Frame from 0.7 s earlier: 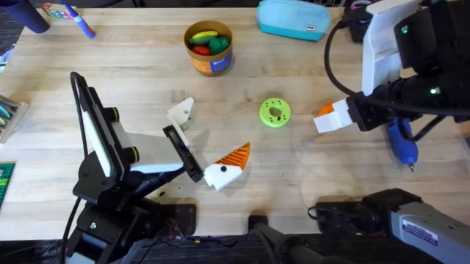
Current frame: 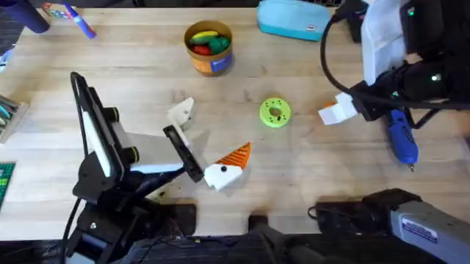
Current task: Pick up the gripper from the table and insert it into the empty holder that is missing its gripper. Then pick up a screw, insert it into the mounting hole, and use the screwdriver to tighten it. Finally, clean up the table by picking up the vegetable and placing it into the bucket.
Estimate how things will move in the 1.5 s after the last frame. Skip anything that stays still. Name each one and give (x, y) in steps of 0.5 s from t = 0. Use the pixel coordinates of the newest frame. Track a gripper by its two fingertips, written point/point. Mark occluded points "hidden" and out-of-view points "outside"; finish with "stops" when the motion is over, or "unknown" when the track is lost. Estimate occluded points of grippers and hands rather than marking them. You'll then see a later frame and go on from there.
right gripper: (321, 117)/(323, 108) (319, 128)/(319, 116) (326, 120)/(319, 115) (325, 117)/(322, 114)

